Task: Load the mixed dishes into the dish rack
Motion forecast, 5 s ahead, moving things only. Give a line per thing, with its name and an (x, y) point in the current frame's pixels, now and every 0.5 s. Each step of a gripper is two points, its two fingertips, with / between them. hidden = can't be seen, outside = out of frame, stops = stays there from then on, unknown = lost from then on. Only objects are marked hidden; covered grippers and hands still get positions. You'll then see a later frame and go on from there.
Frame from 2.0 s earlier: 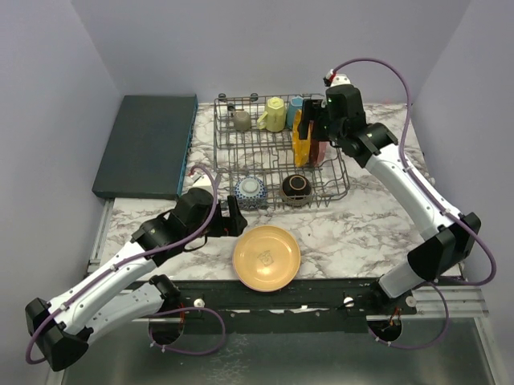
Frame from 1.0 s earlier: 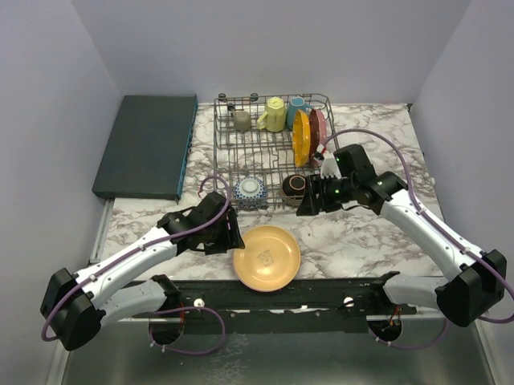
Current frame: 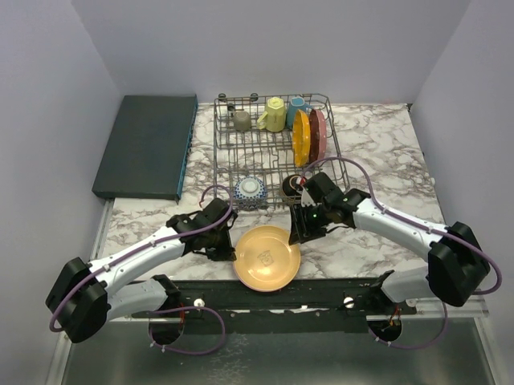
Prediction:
pale yellow plate: (267, 257) (267, 257) (267, 257) (267, 256) (267, 252) (271, 248) (272, 245) (270, 245) (270, 243) (271, 242) (271, 238)
robot's left gripper: (234, 258)/(236, 258) (237, 259)/(237, 259) (239, 260)/(239, 259) (239, 259)/(239, 259) (238, 259)/(244, 257) (236, 257)/(248, 253) (237, 256)/(252, 252) (244, 252)/(257, 247) (247, 250)/(258, 244) (250, 250)/(252, 249) (250, 248)/(252, 246)
robot's right gripper: (290, 242)/(300, 240) (292, 244)/(301, 243) (294, 247)/(298, 246) (297, 243)/(297, 243) (298, 239)/(298, 239) (302, 237)/(302, 237) (304, 235)/(304, 235) (302, 236)/(302, 236) (303, 235)/(303, 235) (305, 236)/(305, 236) (302, 234)/(311, 234)

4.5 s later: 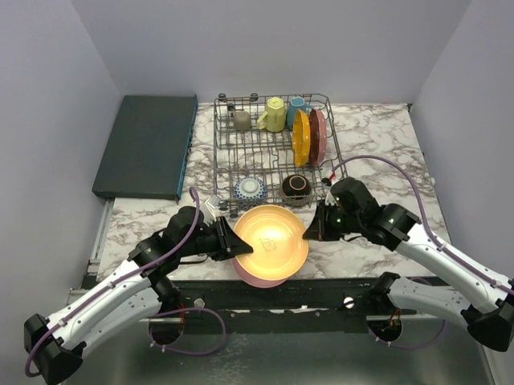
pale yellow plate: (271, 242) (271, 238) (272, 234) (274, 230) (276, 227) (276, 224) (276, 213) (277, 192) (277, 171) (278, 156) (278, 147)
robot's left gripper: (250, 250)/(252, 249) (250, 247)/(252, 246) (252, 243)/(254, 242) (253, 240)/(255, 239) (256, 236)/(258, 235) (256, 235)/(259, 233) (248, 233)/(261, 229) (237, 219)/(256, 218) (227, 218)/(250, 218) (223, 220)/(247, 222) (221, 221)/(246, 225)
robot's right gripper: (305, 236)/(305, 236) (301, 234)/(311, 234) (296, 229)/(306, 229) (294, 223)/(302, 224) (297, 221)/(299, 221) (298, 219)/(300, 219) (296, 203)/(298, 203) (291, 179)/(294, 179) (295, 157)/(298, 157) (293, 142)/(296, 141) (288, 133)/(291, 132)

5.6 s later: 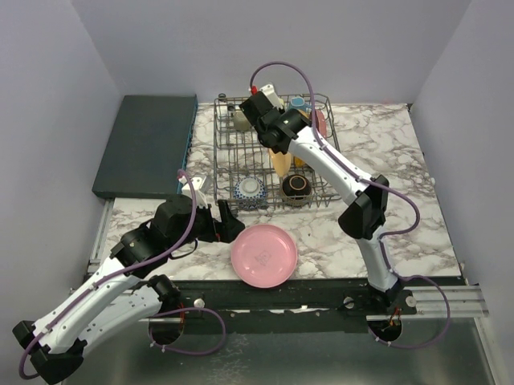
robot's right gripper: (287, 133)/(290, 132) (288, 129)/(291, 127) (286, 128)/(289, 127) (284, 128)/(287, 127) (283, 128)/(286, 127) (274, 132)/(283, 130) (271, 134)/(284, 130) (267, 136)/(282, 132) (268, 133)/(284, 129) (265, 133)/(281, 129) (268, 141)/(285, 137)

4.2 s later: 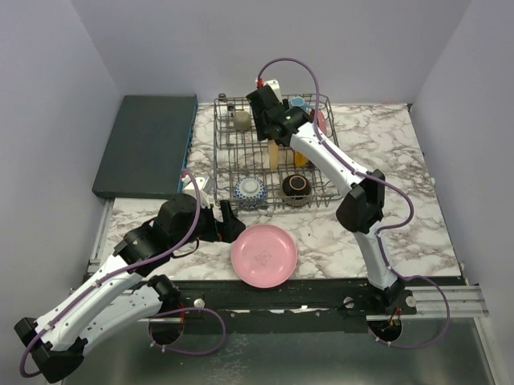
robot's left gripper: (219, 222)/(244, 225) (219, 222)/(244, 225) (214, 212)/(243, 213) (198, 199)/(219, 196) (209, 193)/(223, 191) (212, 195)/(221, 193) (216, 195)/(217, 195) (219, 199)/(221, 199) (226, 203)/(227, 203) (236, 209)/(237, 208) (246, 212)/(247, 212)
robot's right gripper: (268, 132)/(284, 128) (265, 133)/(282, 130) (269, 143)/(286, 140) (277, 148)/(293, 144) (284, 164)/(299, 159) (289, 211)/(301, 206) (292, 241)/(304, 238) (290, 254)/(301, 254) (289, 259)/(300, 260) (287, 258)/(293, 259) (294, 262)/(294, 262)

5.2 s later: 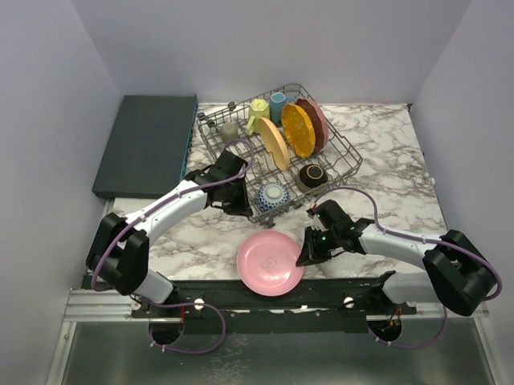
light pink plate: (271, 263) (272, 263) (274, 264) (273, 259) (271, 252) (269, 245) (267, 238) (267, 232) (270, 230) (271, 226) (272, 222)
robot's left gripper: (250, 213)/(251, 213) (251, 214)/(256, 213) (250, 211)/(260, 210) (247, 206)/(261, 204) (238, 201)/(258, 201) (235, 207)/(257, 207) (233, 225)/(254, 226) (238, 235)/(252, 235) (246, 236)/(248, 236) (247, 231)/(249, 231) (248, 231)/(250, 230)
robot's right gripper: (298, 264)/(298, 264) (303, 266)/(303, 266) (302, 263)/(302, 263) (304, 261)/(304, 261) (300, 250)/(300, 250) (298, 240)/(298, 240) (298, 234)/(298, 234) (298, 229)/(298, 229) (301, 228)/(301, 228) (301, 231)/(309, 229) (299, 227)/(309, 226)

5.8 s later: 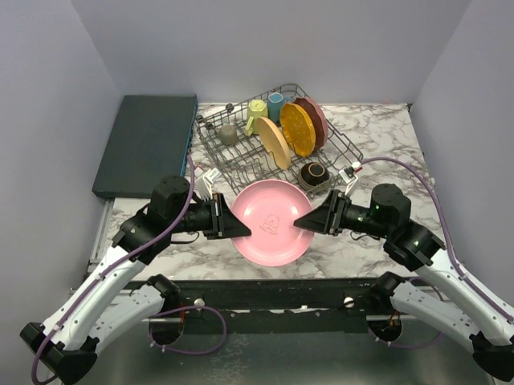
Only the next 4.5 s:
light pink plate: (272, 223) (272, 216) (272, 210) (271, 197) (271, 183) (271, 168) (265, 154) (259, 146) (257, 146) (254, 146)
robot's left gripper: (249, 232)/(250, 231) (249, 232)/(250, 232) (243, 231)/(257, 231) (232, 213)/(252, 216) (218, 208)/(241, 212) (210, 210)/(235, 213) (207, 213)/(231, 216) (198, 211)/(223, 213) stops
robot's right gripper: (295, 222)/(299, 222) (296, 221)/(298, 222) (295, 211)/(297, 212) (299, 195)/(301, 195) (300, 176)/(303, 176) (300, 162)/(303, 161) (288, 148)/(291, 148) (278, 138)/(281, 137) (271, 138)/(274, 137) (266, 137)/(268, 136)

